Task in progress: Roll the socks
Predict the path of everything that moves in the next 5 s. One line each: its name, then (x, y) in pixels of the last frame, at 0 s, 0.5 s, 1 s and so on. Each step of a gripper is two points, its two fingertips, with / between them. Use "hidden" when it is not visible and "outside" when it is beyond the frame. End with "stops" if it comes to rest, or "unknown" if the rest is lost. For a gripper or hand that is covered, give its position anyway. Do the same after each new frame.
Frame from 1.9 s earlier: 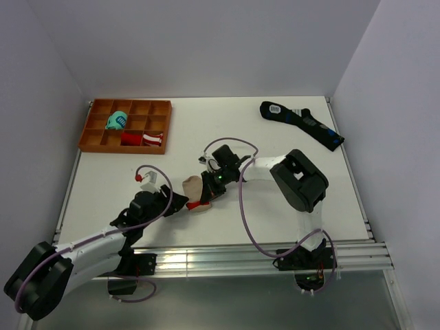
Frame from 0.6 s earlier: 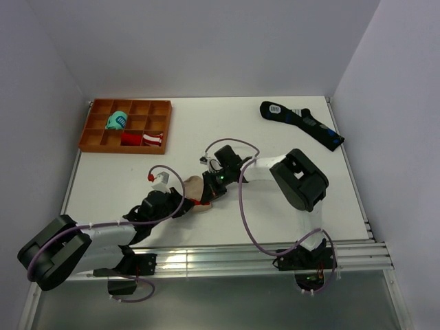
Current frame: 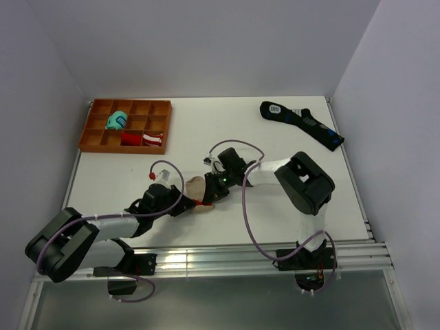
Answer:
robot's left gripper: (194, 204)/(195, 203) (196, 204)/(197, 203) (197, 204)/(197, 203) (196, 204)/(197, 204) (197, 204)/(198, 203) (198, 204)/(199, 203) (199, 203)/(200, 202) (198, 201)/(198, 200) (189, 195)/(194, 192) (197, 183)/(201, 181) (203, 178)/(205, 177)
robot's right gripper: (204, 204)/(205, 204) (205, 202)/(208, 201) (208, 196)/(214, 194) (208, 194)/(213, 191) (205, 202)/(210, 198) (204, 205)/(210, 200) (204, 207)/(210, 201) (204, 205)/(208, 202) stops

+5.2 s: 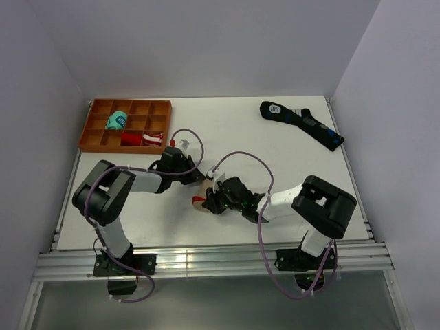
robot's left gripper: (204, 178)/(204, 178) (190, 180)/(190, 180) (186, 178)/(186, 178) (185, 178)/(185, 178) (182, 183)/(184, 181) (180, 188)/(185, 186) (188, 200)/(194, 200) (189, 204)/(195, 204) (190, 205)/(196, 205) (195, 204)/(196, 204) (198, 203)/(198, 203)

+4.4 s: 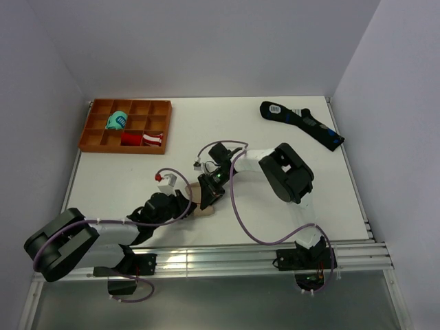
beige sock with red trim: (199, 199) (202, 198) (204, 197) (208, 197) (208, 197) (209, 197) (211, 197) (211, 196) (212, 196) (210, 196) (208, 197)
robot's left gripper: (194, 204)/(196, 204) (198, 203)/(198, 203) (200, 203)/(200, 203) (203, 203)/(203, 203) (203, 202)/(203, 202) (203, 202)/(203, 202) (205, 201)/(205, 201) (205, 201)/(205, 201) (205, 200)/(205, 200) (201, 202)/(202, 201) (192, 199)/(196, 198)
robot's right gripper: (202, 210)/(204, 210) (205, 207)/(207, 207) (210, 192)/(214, 191) (214, 188)/(218, 187) (208, 200)/(213, 196) (211, 205)/(217, 199) (210, 207)/(218, 200) (214, 209)/(222, 203) (216, 207)/(218, 206) stops

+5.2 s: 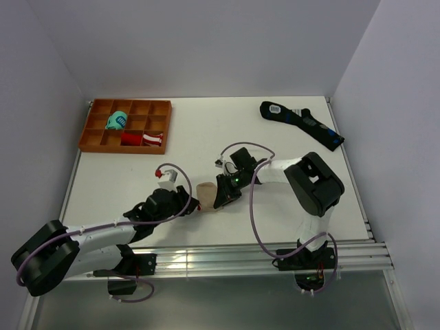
beige sock with red trim: (208, 197) (207, 197) (208, 198) (208, 198) (211, 197) (214, 196) (215, 198) (215, 199) (214, 201) stops
robot's left gripper: (192, 201)/(198, 201) (194, 200)/(203, 201) (197, 204)/(206, 206) (198, 204)/(208, 206) (204, 203)/(204, 203) (209, 203)/(209, 203) (211, 203)/(211, 203) (207, 206)/(207, 206) stops
robot's right gripper: (215, 207)/(217, 207) (215, 207)/(217, 207) (216, 208)/(218, 208) (216, 208)/(218, 208) (216, 208)/(218, 208) (219, 207)/(223, 206) (221, 203)/(227, 201) (219, 190)/(224, 187) (216, 207)/(222, 202) (218, 206)/(224, 199) (216, 211)/(223, 205)

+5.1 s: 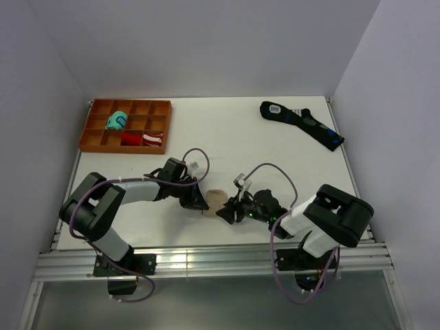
robot's left gripper: (207, 208)/(207, 208) (206, 209)/(207, 208) (196, 206)/(202, 204) (194, 201)/(202, 200) (190, 204)/(200, 204) (192, 207)/(203, 208) (193, 204)/(204, 205) (198, 204)/(207, 205) (202, 203)/(206, 203) (205, 201)/(207, 201) (209, 201)/(210, 201)
robot's right gripper: (216, 211)/(222, 205) (216, 209)/(217, 208) (212, 206)/(213, 205) (212, 206)/(213, 206) (212, 205)/(213, 206) (213, 205)/(215, 205) (215, 205)/(216, 205) (216, 205)/(217, 206) (216, 206)/(217, 206) (216, 205)/(218, 205) (221, 198)/(225, 198)

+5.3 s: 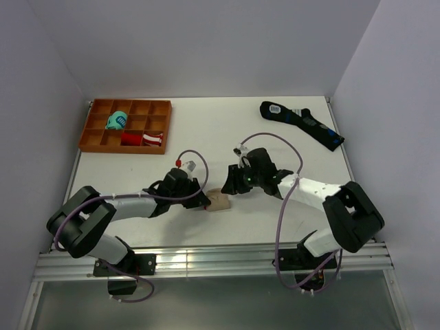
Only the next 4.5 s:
beige sock with red trim: (217, 200) (217, 203) (215, 207) stops
robot's left gripper: (208, 203)/(210, 202) (207, 205)/(209, 205) (206, 209)/(208, 208) (206, 209)/(208, 208) (207, 209)/(208, 208) (203, 207)/(206, 205) (197, 196)/(202, 195) (195, 203)/(201, 204) (196, 203)/(204, 205) (196, 208)/(209, 211)
robot's right gripper: (222, 191)/(228, 189) (222, 199)/(228, 195) (216, 205)/(223, 199) (218, 210)/(224, 205) (220, 208)/(220, 208) stops

